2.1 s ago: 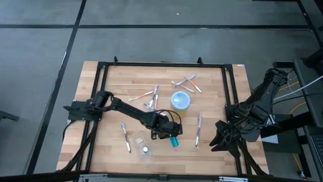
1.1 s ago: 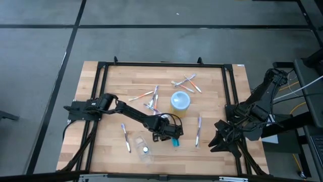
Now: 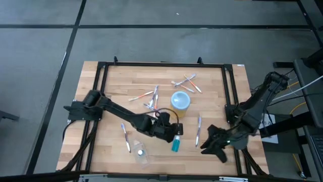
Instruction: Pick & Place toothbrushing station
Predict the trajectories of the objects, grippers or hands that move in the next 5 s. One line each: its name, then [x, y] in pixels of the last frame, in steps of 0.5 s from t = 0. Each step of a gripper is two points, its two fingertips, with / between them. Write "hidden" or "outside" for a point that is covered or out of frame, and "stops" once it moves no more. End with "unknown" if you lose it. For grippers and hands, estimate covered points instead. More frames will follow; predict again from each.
robot's left gripper: [176, 128]/[180, 128] [162, 117]/[166, 120] [148, 117]/[151, 121] [146, 118]/[150, 122] [146, 121]/[149, 124] [145, 121]/[148, 125] [145, 121]/[148, 125] [145, 122]/[148, 126] [145, 121]/[148, 125] [144, 124]/[147, 129] [142, 127]/[144, 131]
robot's right gripper: [200, 153]/[200, 148] [181, 141]/[184, 138] [175, 146]/[178, 145] [173, 149]/[177, 148] [162, 155]/[166, 152] [158, 152]/[162, 149] [163, 146]/[166, 142] [177, 157]/[179, 152] [183, 160]/[186, 155] [173, 156]/[173, 151] [171, 148]/[170, 142]

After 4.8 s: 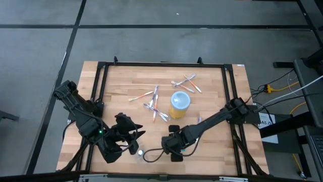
teal mouthwash bottle with white cap: [178, 148] [178, 148] [178, 148] [178, 148] [178, 146] [176, 141] [179, 141] [184, 141] [185, 136] [182, 132] [181, 128]
robot's left gripper: [143, 127]/[145, 131] [141, 126]/[144, 131] [141, 126]/[144, 131] [141, 127]/[144, 131] [141, 127]/[144, 131] [141, 126]/[143, 130] [142, 119]/[145, 123] [156, 130]/[159, 134] [167, 131]/[171, 135] [172, 128]/[176, 130] [173, 128]/[177, 129]
robot's right gripper: [171, 149]/[170, 144] [172, 149]/[172, 143] [170, 149]/[170, 144] [172, 152]/[172, 147] [171, 149]/[171, 146] [169, 145]/[169, 141] [174, 129]/[174, 125] [177, 140]/[176, 136] [178, 136]/[178, 132] [175, 134]/[175, 130] [173, 129]/[173, 125]

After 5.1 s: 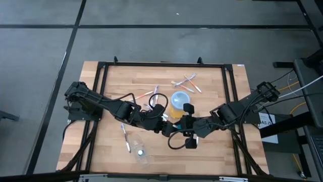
teal mouthwash bottle with white cap: [181, 127] [181, 127] [181, 126] [181, 126] [180, 126] [178, 123] [178, 123] [175, 122] [173, 122] [170, 121] [149, 126]
robot's left gripper: [173, 127]/[177, 129] [174, 125]/[178, 127] [173, 125]/[178, 127] [172, 124]/[176, 127] [170, 122]/[175, 124] [171, 121]/[175, 123] [171, 121]/[175, 122] [172, 121]/[175, 122] [172, 121]/[174, 122] [165, 120]/[167, 121] [143, 124]/[145, 126]
robot's right gripper: [173, 129]/[173, 125] [173, 129]/[173, 125] [175, 128]/[175, 124] [174, 128]/[174, 124] [173, 128]/[173, 124] [172, 126]/[172, 121] [170, 125]/[171, 121] [170, 123]/[170, 119] [170, 123]/[170, 119] [171, 124]/[172, 113] [184, 120]/[186, 112]

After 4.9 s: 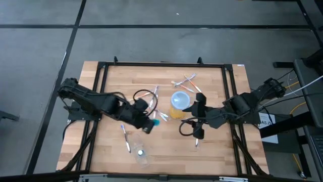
teal mouthwash bottle with white cap: [153, 122] [135, 141] [130, 147] hidden hidden hidden hidden hidden hidden hidden hidden
robot's left gripper: [148, 121]/[150, 123] [131, 138]/[133, 142] [127, 145]/[128, 149] [133, 145]/[134, 148] [134, 145]/[136, 148] [133, 143]/[135, 146] [135, 146]/[136, 149] stops
robot's right gripper: [182, 120]/[183, 111] [196, 123]/[197, 115] [207, 117]/[208, 109] [209, 119]/[210, 110] [213, 124]/[213, 115] [217, 126]/[216, 117] [217, 126]/[216, 117] [217, 127]/[216, 118] [220, 129]/[218, 119] [222, 132]/[220, 123] [222, 134]/[220, 124]

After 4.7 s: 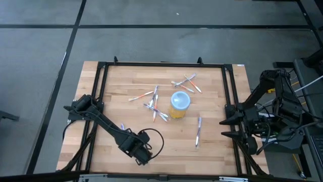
robot's left gripper: [136, 146]/[137, 149] [136, 145]/[138, 148] [136, 146]/[138, 149] [137, 145]/[139, 148] [137, 144]/[139, 148] [137, 145]/[139, 149] [137, 144]/[140, 149] [139, 128]/[144, 132] [122, 131]/[126, 131] [123, 127]/[126, 126] [140, 112]/[144, 113]

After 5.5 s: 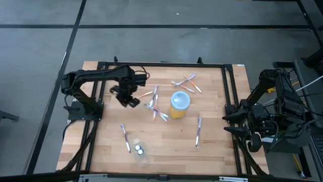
wrapped purple and white toothbrush: [126, 138] [126, 138] [126, 138] [127, 134] [130, 124] [132, 118] [134, 113] [137, 111] [141, 109] stops
robot's left gripper: [123, 106]/[125, 108] [113, 120]/[114, 121] [119, 128]/[120, 129] [123, 132]/[124, 132] [130, 122]/[131, 122] [138, 106]/[138, 106] [138, 108]/[138, 108] [140, 103]/[140, 103] [140, 105]/[140, 105] [137, 111]/[141, 112] [137, 115]/[141, 116]

